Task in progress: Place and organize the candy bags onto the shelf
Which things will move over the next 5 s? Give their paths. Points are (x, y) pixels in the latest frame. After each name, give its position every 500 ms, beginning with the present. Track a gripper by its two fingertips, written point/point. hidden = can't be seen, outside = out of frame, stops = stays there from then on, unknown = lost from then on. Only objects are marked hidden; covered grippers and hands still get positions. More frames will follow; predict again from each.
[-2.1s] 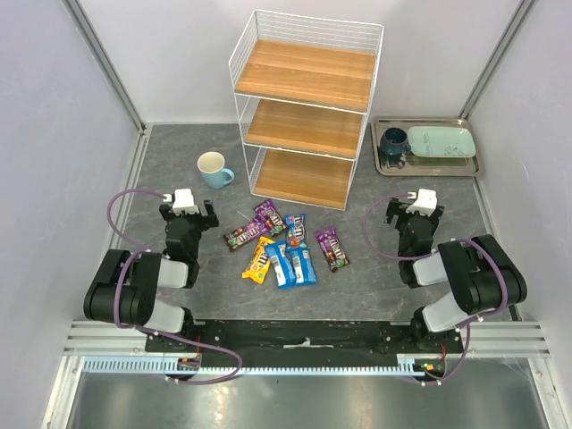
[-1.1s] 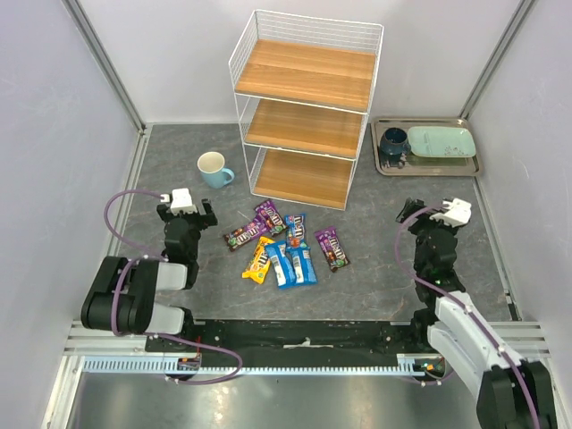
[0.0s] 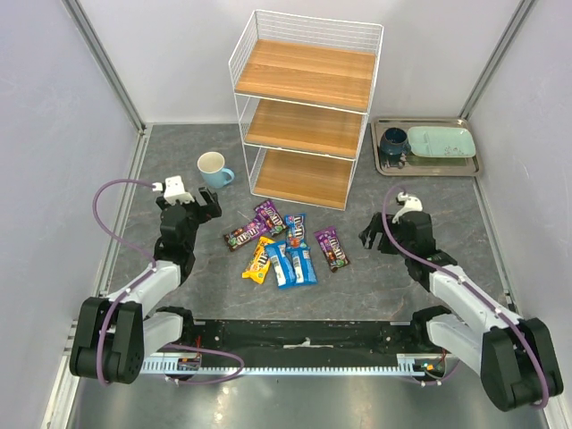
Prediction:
purple M&M's candy bag: (333, 248) (333, 248) (333, 248) (333, 248) (332, 248) (333, 239) (312, 229) (287, 214) (273, 186) (274, 180) (278, 187)
robot's left gripper: (187, 199)/(214, 193) (207, 200)/(232, 198) (215, 206)/(239, 204) (217, 211)/(241, 208) stops
robot's right gripper: (360, 235)/(382, 238) (342, 247)/(361, 246) (337, 250)/(352, 249) (336, 253)/(345, 253) (337, 254)/(337, 254) (339, 241)/(339, 241) (320, 242)/(320, 242) (292, 224)/(292, 224) (276, 197)/(276, 197) (277, 178)/(277, 178) (281, 210)/(281, 210)

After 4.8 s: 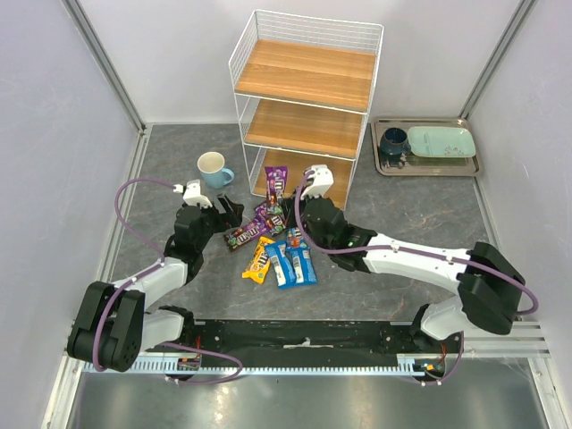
purple M&M's candy bag: (276, 189) (280, 185) (283, 181) (289, 181) stops
robot's right gripper: (281, 199)/(281, 199) (282, 209)/(282, 209) (284, 190)/(284, 190) (278, 183)/(296, 184) (260, 211)/(277, 205) (265, 218)/(280, 210) (276, 214)/(289, 208) (272, 219)/(283, 214) (272, 223)/(282, 217) (277, 221)/(277, 221) (277, 219)/(277, 219)

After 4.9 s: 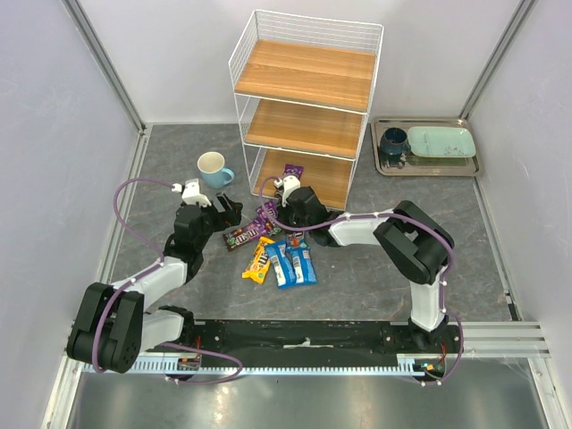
purple M&M's candy bag: (271, 218) (293, 198) (310, 193) (309, 186) stops
robot's right gripper: (277, 221)/(277, 221) (299, 202)/(299, 202) (314, 196)/(314, 196) (313, 189)/(313, 189) (312, 185)/(312, 185) (309, 186)/(320, 186) (288, 203)/(301, 199) (296, 235)/(309, 231) (299, 236)/(310, 234) (300, 234)/(303, 234) (303, 226)/(303, 226)

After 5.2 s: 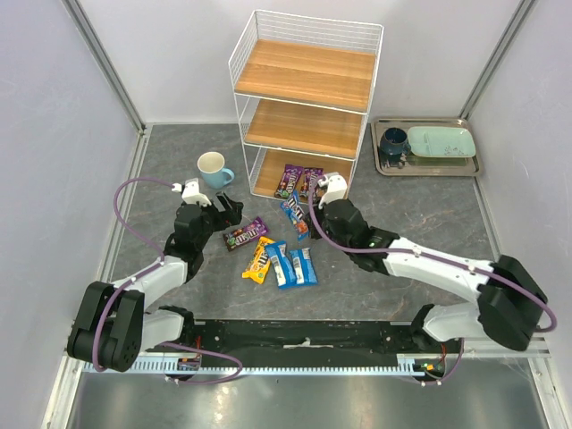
blue M&M's candy bag: (296, 215) (293, 186) (282, 154) (281, 139) (278, 137) (283, 124) stops
robot's right gripper: (305, 216)/(305, 216) (308, 193)/(308, 193) (292, 157)/(292, 157) (287, 144)/(287, 144) (283, 144)/(283, 144) (290, 130)/(290, 130) (290, 120)/(290, 120) (280, 116)/(292, 119) (287, 138)/(301, 139) (279, 195)/(293, 191) (296, 247)/(311, 243)

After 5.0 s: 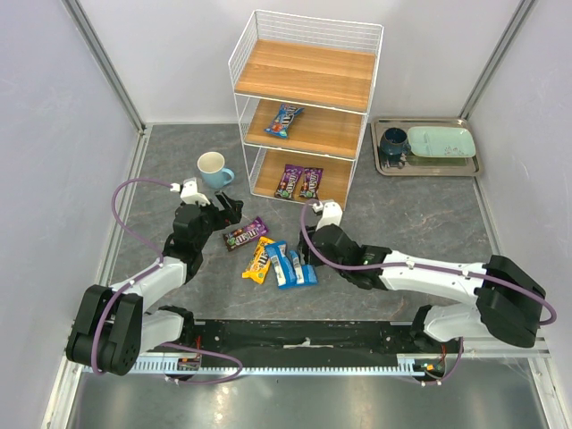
blue M&M's candy bag: (302, 266) (302, 266) hidden (302, 266) (302, 266) (302, 266) (303, 266) (304, 266) (307, 260) (315, 247) (294, 259)
robot's right gripper: (297, 249)/(314, 245) (301, 268)/(315, 264) (291, 290)/(307, 278) (306, 290)/(320, 272) (302, 296)/(313, 277) (302, 296)/(310, 280) (305, 292)/(312, 279) (309, 286)/(312, 281) (306, 276)/(306, 276) (311, 263)/(311, 263) (284, 273)/(284, 273)

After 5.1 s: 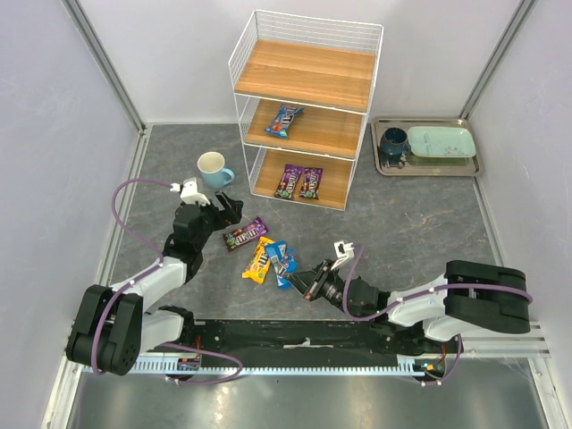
blue M&M's candy bag: (288, 263) (295, 266) (303, 269) (312, 274) (316, 280) stops
robot's right gripper: (284, 274)/(284, 274) (293, 274)/(293, 274) (302, 279)/(304, 280) (308, 271)/(324, 276) (313, 272)/(334, 275) (336, 271)/(354, 271) (318, 285)/(338, 280) (318, 287)/(336, 283) (318, 292)/(332, 289) (323, 292)/(328, 291) (325, 289)/(325, 289)

